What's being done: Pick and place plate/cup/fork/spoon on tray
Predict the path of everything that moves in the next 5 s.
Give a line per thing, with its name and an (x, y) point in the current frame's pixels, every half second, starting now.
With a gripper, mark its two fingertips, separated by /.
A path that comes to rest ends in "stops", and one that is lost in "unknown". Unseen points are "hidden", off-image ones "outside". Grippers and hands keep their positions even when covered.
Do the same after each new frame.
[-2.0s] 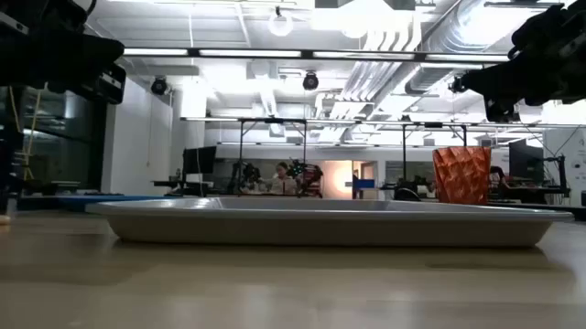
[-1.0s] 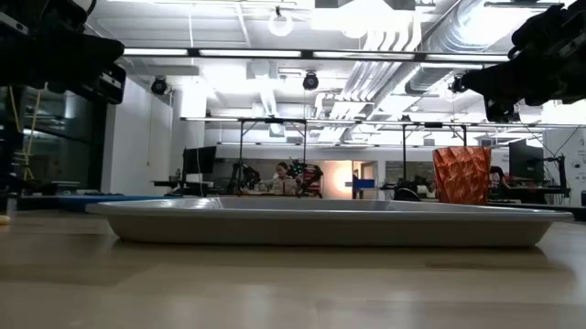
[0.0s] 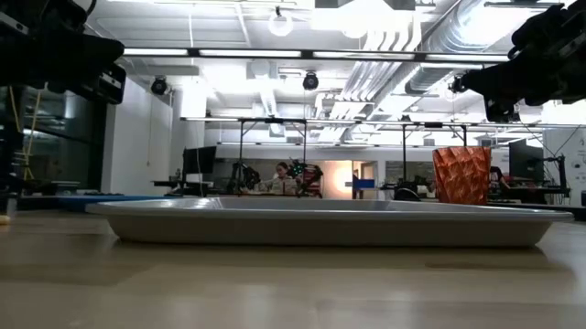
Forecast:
blue plate: (119, 202) (119, 202) (119, 202) (119, 202) (119, 202) (119, 202) (119, 202) (119, 202) (125, 200) (144, 186) (188, 131)
robot's left gripper: (122, 51)/(122, 51) (122, 51)/(122, 51) (122, 51)/(122, 51) (127, 42)/(127, 42) (162, 41)/(161, 38) (150, 149)/(148, 146) (139, 190)/(141, 200) (129, 204)/(133, 217) (133, 203)/(136, 209) (131, 186)/(131, 186) (182, 122)/(182, 122)

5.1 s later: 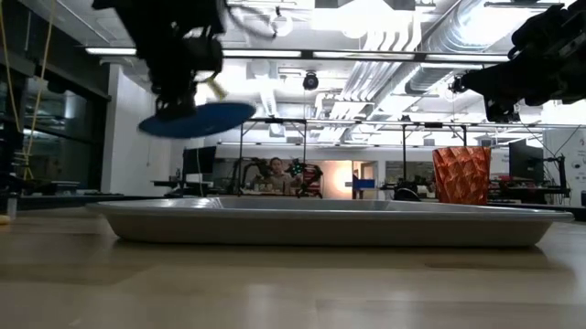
blue plate: (197, 120) (288, 91) (310, 176) (309, 188) (308, 200) stops
robot's left gripper: (194, 109)/(194, 109) (263, 82)/(263, 82) (276, 166)/(276, 166) (272, 190)/(272, 190) (274, 192)/(272, 197) (276, 187)/(270, 202) (277, 191)/(269, 210) (276, 176)/(268, 193) (251, 113)/(246, 124) (229, 53)/(228, 51) (238, 31)/(234, 19)

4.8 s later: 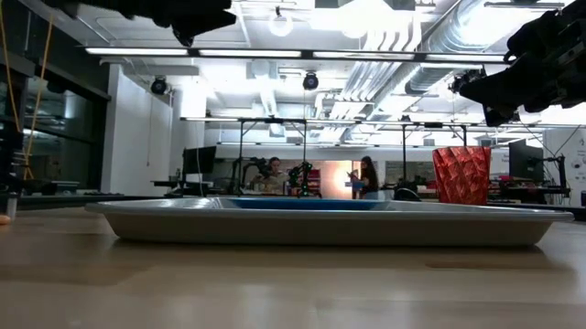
faceted copper cup: (462, 179) (462, 179) (462, 179) (462, 179) (462, 179) (462, 179) (462, 179) (462, 179) (463, 179) (434, 145) (392, 112)
robot's left gripper: (235, 20)/(231, 7) (236, 25)/(233, 12) (234, 12)/outside (233, 3)/outside stops
robot's right gripper: (460, 93)/(460, 93) (460, 94)/(460, 94) (460, 94)/(460, 94) (462, 22)/(462, 22) (428, 28)/(429, 32) (427, 118)/(437, 121) (432, 154)/(442, 154) (448, 166)/(458, 165) (453, 167)/(462, 167) (454, 161)/(455, 161) (387, 89)/(387, 90)

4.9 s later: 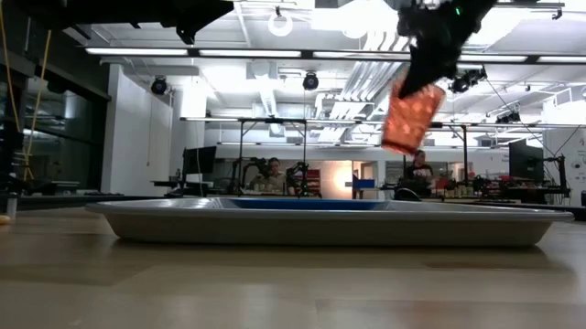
faceted copper cup: (411, 117) (317, 92) (254, 114) (245, 134) (239, 145) (235, 152) (234, 153) (234, 153) (234, 153) (229, 152) (220, 152)
robot's right gripper: (400, 97)/(400, 97) (312, 49)/(312, 49) (252, 80)/(252, 80) (245, 96)/(245, 97) (238, 105)/(238, 107) (237, 115)/(237, 117) (223, 94)/(220, 111) (232, 15)/(218, 45) (314, 71)/(296, 83) (308, 170)/(308, 171) (281, 156)/(281, 156)

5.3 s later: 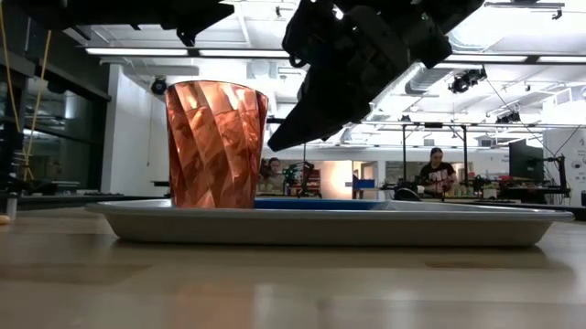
faceted copper cup: (215, 152) (206, 151) stops
robot's left gripper: (234, 10)/outside (234, 9)/outside (234, 10)/outside (234, 9)/outside (234, 14)/(231, 2) (234, 14)/(231, 2) (234, 14)/(231, 2) outside (74, 99)/(68, 80) outside outside
robot's right gripper: (269, 148)/(269, 148) (257, 140)/(257, 140) (297, 143)/(297, 143) (325, 87)/(325, 87) (308, 16)/(308, 16) (305, 22)/(305, 22) stops

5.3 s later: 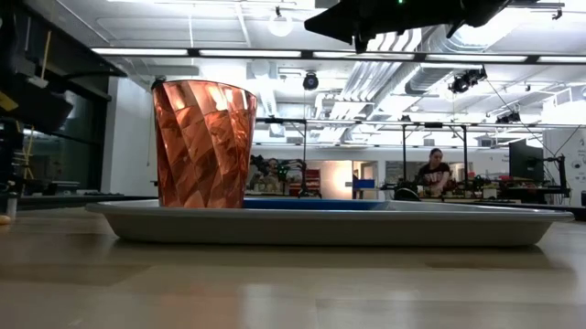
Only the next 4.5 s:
spoon with wooden handle: (3, 220) (5, 220) (7, 220) (46, 171) (122, 102) (220, 55) (261, 55) (266, 53) stops
robot's left gripper: outside outside outside (33, 177)/(30, 177) (147, 92)/(147, 94) (236, 31)/(238, 31) (271, 32)/(271, 30) (268, 21)/(267, 17) stops
robot's right gripper: (305, 26)/(305, 26) (305, 28)/(305, 28) (305, 28)/(305, 28) (305, 28)/(305, 28) (305, 28)/(305, 28) (306, 38)/(306, 38) (302, 61)/(302, 62) (272, 59)/(277, 72) (257, 39)/(261, 55) (255, 32)/(258, 43)

